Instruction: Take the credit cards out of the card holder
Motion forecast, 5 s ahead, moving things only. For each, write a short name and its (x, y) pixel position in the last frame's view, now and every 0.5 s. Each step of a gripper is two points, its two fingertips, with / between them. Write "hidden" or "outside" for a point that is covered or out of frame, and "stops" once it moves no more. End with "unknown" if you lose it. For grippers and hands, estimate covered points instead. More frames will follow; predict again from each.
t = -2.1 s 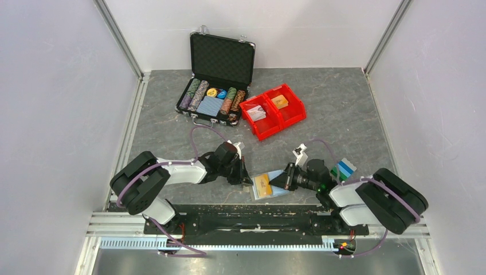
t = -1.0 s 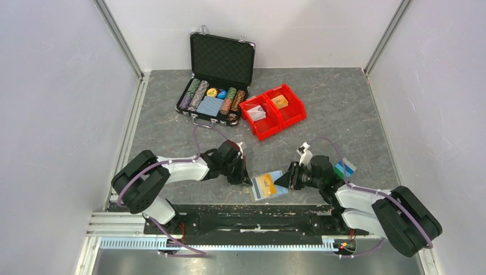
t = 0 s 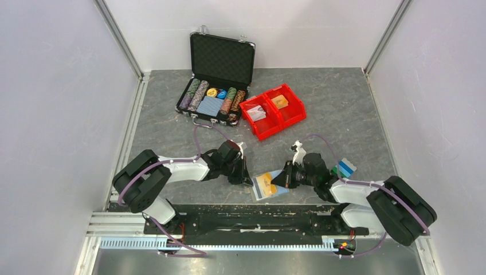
orange credit card: (267, 184) (274, 172) (271, 170) (266, 177) (265, 180) (264, 182) (264, 183) (263, 177) (262, 145) (264, 142) (260, 160)
robot's left gripper: (252, 184)/(252, 184) (252, 183)/(252, 183) (255, 162)/(261, 163) (259, 170)/(262, 171) (259, 172)/(264, 175) (257, 166)/(263, 170) (259, 171)/(262, 173) (263, 168)/(263, 168) (254, 137)/(254, 137) (254, 134)/(254, 134) (255, 150)/(255, 150)
robot's right gripper: (272, 181)/(272, 181) (280, 167)/(280, 167) (273, 169)/(273, 169) (270, 174)/(270, 174) (269, 175)/(269, 175) (268, 179)/(268, 178) (268, 179)/(268, 179) (267, 174)/(269, 169) (271, 148)/(277, 144) (273, 137)/(280, 133) (258, 159)/(259, 155)

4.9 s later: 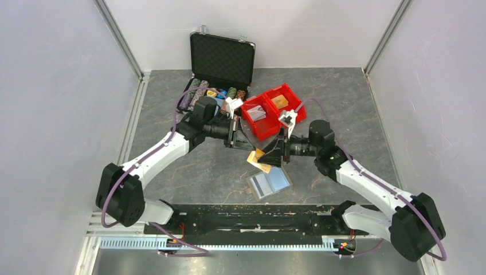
orange credit card: (260, 160) (258, 161) (264, 142) (266, 143) (264, 149) (258, 157) (255, 162) (260, 145) (273, 107) (280, 92) (280, 98)
robot's left gripper: (255, 149)/(255, 149) (245, 137)/(250, 135) (252, 138)/(256, 136) (262, 138)/(263, 138) (262, 145)/(262, 145) (256, 151)/(256, 151) (255, 157)/(255, 157) (252, 153)/(257, 154) (224, 140)/(241, 144) (213, 145)/(231, 149) (213, 145)/(231, 148)
robot's right gripper: (258, 159)/(260, 153) (259, 156)/(259, 156) (270, 132)/(270, 132) (270, 136)/(270, 136) (272, 137)/(273, 136) (274, 145)/(275, 141) (264, 156)/(265, 152) (265, 151)/(265, 151) (284, 93)/(284, 93) (288, 89)/(289, 89) (288, 94)/(288, 94)

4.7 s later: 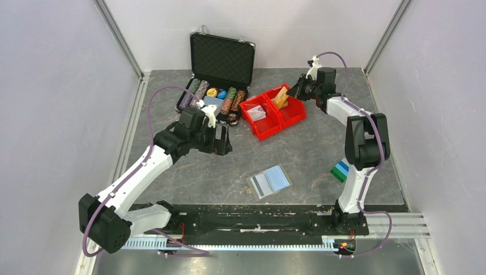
robot's left gripper: (213, 145)/(231, 149) (213, 145)/(232, 148) (214, 145)/(232, 149) (216, 146)/(233, 150) (214, 145)/(232, 150) (215, 153)/(232, 156) (230, 180)/(244, 180) (243, 186)/(253, 186) (249, 186)/(249, 186) stops
robot's right gripper: (289, 93)/(289, 93) (287, 94)/(287, 94) (284, 97)/(285, 97) (285, 97)/(288, 98) (289, 88)/(296, 90) (273, 138)/(280, 136) (265, 178)/(275, 172) (269, 174)/(280, 170) (263, 179)/(277, 172) (257, 186)/(270, 177) (261, 182)/(273, 175)

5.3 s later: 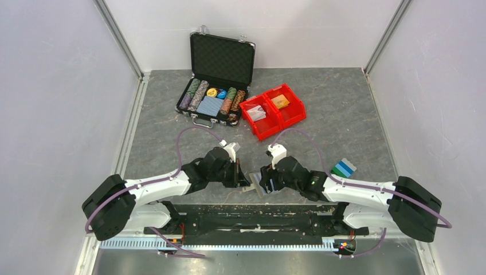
robot's left gripper: (250, 184)/(250, 184) (249, 184)/(249, 184) (249, 184)/(249, 184) (248, 185)/(248, 185) (248, 185)/(248, 185) (248, 185)/(248, 185) (248, 185)/(248, 185) (243, 187)/(243, 187) (232, 174)/(236, 174) (254, 169)/(256, 169) (258, 179)/(259, 179)
robot's right gripper: (260, 182)/(272, 175) (258, 186)/(270, 178) (263, 183)/(276, 175) (258, 183)/(270, 175) (258, 188)/(270, 179) (257, 189)/(269, 180) (263, 184)/(276, 175) (271, 176)/(284, 169) (269, 170)/(277, 165) (268, 173)/(272, 171) (269, 178)/(272, 177)

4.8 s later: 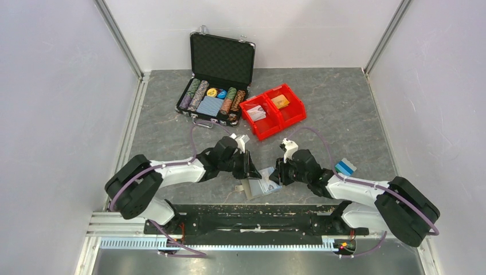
white credit card: (267, 180) (267, 181) (267, 181) (265, 181) (259, 177) (255, 168) (255, 168) (255, 177) (255, 185) (255, 188) (252, 169)
robot's left gripper: (260, 177)/(261, 177) (256, 180)/(259, 180) (260, 178)/(264, 177) (260, 179)/(260, 179) (253, 176)/(253, 176) (250, 164)/(250, 164) (251, 166)/(251, 166) (249, 165)/(253, 166) (249, 172)/(254, 175) (253, 181)/(253, 181) (251, 172)/(251, 172)
robot's right gripper: (270, 177)/(273, 176) (270, 179)/(272, 178) (270, 179)/(273, 178) (271, 180)/(274, 179) (272, 178)/(276, 176) (261, 172)/(267, 166) (261, 176)/(261, 174) (261, 183)/(261, 183) (263, 192)/(263, 192) (264, 195)/(264, 195) (264, 194)/(263, 182)

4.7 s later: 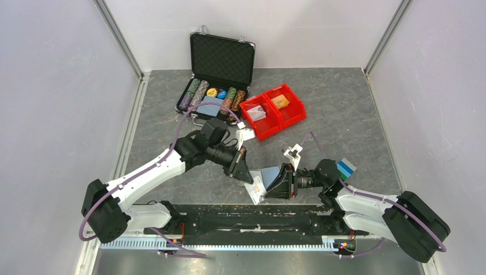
white credit card: (255, 188) (249, 150) (244, 115) (251, 109) (255, 111) stops
robot's left gripper: (253, 181)/(253, 181) (248, 152)/(248, 152) (239, 115)/(239, 115) (245, 107)/(245, 107) (248, 110)/(248, 110) (250, 108)/(250, 108) (251, 108)/(251, 108) (254, 108)/(254, 108) (253, 107)/(256, 105) (250, 100)/(257, 96) (238, 103)/(258, 98)
robot's right gripper: (264, 196)/(263, 193) (263, 184)/(268, 170) (267, 175)/(277, 164) (275, 161)/(290, 153) (284, 155)/(302, 150) (285, 155)/(303, 150) (285, 155)/(303, 150) (286, 154)/(305, 149) (286, 154)/(305, 149) (285, 155)/(304, 150) (283, 159)/(302, 154)

